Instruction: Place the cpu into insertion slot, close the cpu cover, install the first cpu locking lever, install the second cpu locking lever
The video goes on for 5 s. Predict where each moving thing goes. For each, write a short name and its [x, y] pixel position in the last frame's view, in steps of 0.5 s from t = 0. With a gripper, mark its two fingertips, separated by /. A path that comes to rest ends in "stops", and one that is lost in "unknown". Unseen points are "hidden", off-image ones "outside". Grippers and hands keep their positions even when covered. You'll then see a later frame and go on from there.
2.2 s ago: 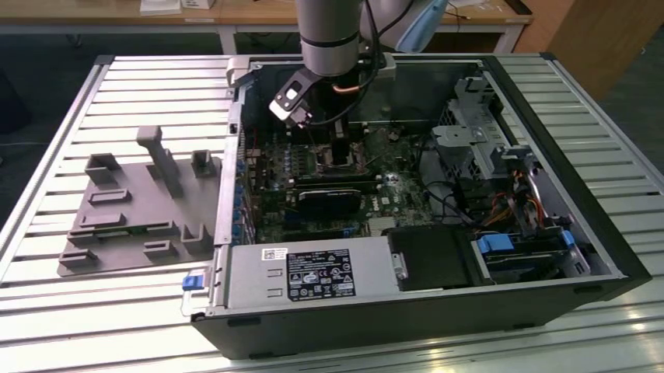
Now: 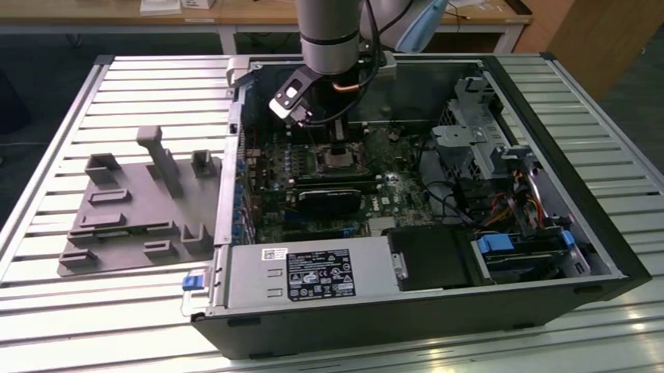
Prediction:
gripper: [338, 157]/[338, 157] [339, 157]/[339, 157] [339, 157]/[339, 157] [341, 157]/[341, 157] [341, 157]/[341, 157] [341, 153]/[341, 153] [342, 149]/[342, 149] [342, 145]/[342, 145] stops

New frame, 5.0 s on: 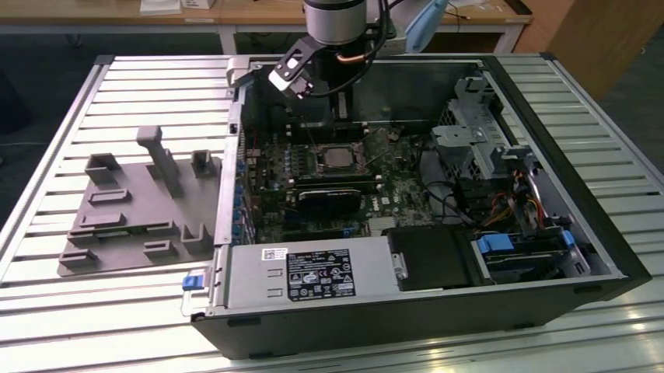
gripper: [343, 140]/[343, 140] [343, 140]/[343, 140] [343, 138]/[343, 138] [343, 137]/[343, 137] [343, 135]/[343, 135] [344, 135]/[344, 135] [349, 134]/[349, 134] [355, 134]/[355, 134] [362, 134]/[362, 134] [368, 134]/[368, 133] [372, 133]/[372, 133]

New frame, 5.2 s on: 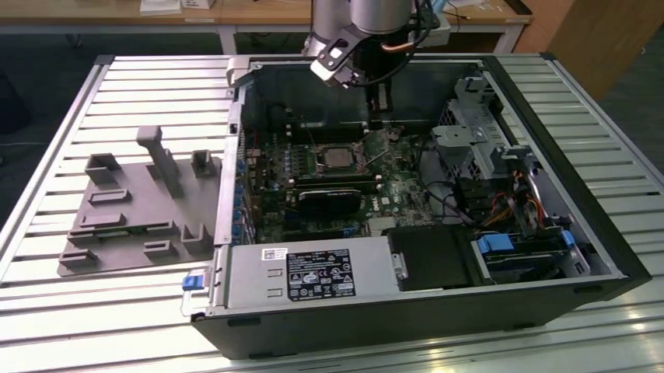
gripper: [374, 133]/[374, 133] [380, 133]/[380, 133] [385, 133]/[385, 133] [390, 133]/[390, 133] [392, 135]/[392, 135] [395, 136]/[395, 136] [397, 138]/[397, 138] stops

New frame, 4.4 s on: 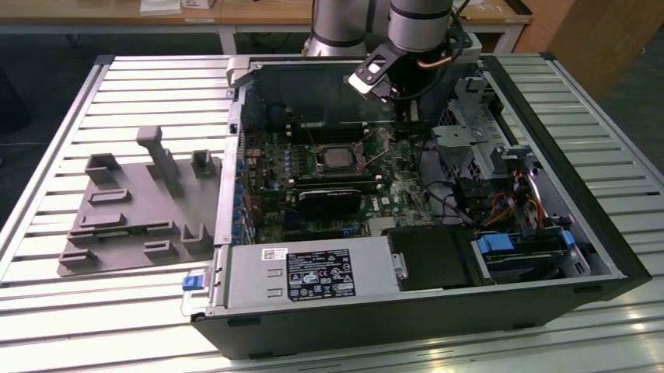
gripper: [399, 142]/[399, 142] [397, 142]/[397, 142] [396, 143]/[396, 143] [394, 147]/[394, 147] [393, 147]/[393, 147] [388, 148]/[388, 147] [385, 148]/[385, 148] [385, 148]/[385, 148] [382, 147]/[382, 147] [379, 146]/[379, 146] [376, 146]/[376, 145]

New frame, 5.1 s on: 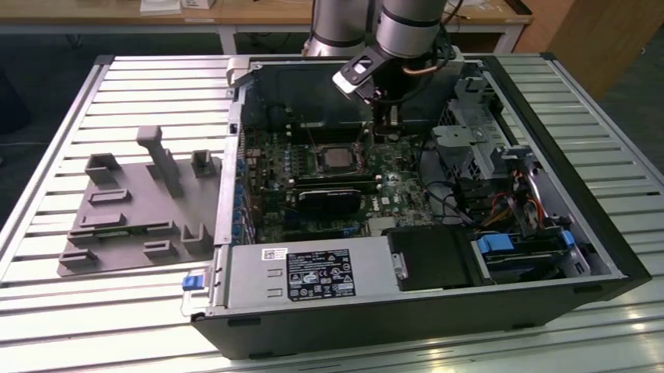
metal CPU socket cover: [366, 142] [364, 142] [362, 142] [360, 142] [358, 143] [356, 143] [354, 144] [352, 144] [349, 146] [346, 148] [344, 150]
gripper: [375, 146]/[375, 145] [372, 146]/[372, 145] [369, 145]/[369, 145] [366, 146]/[366, 145] [364, 146]/[364, 145] [364, 146]/[364, 146] [360, 147]/[360, 147] [356, 148]/[356, 148] [351, 150]/[351, 150] [346, 151]/[346, 151] [343, 152]/[343, 152]

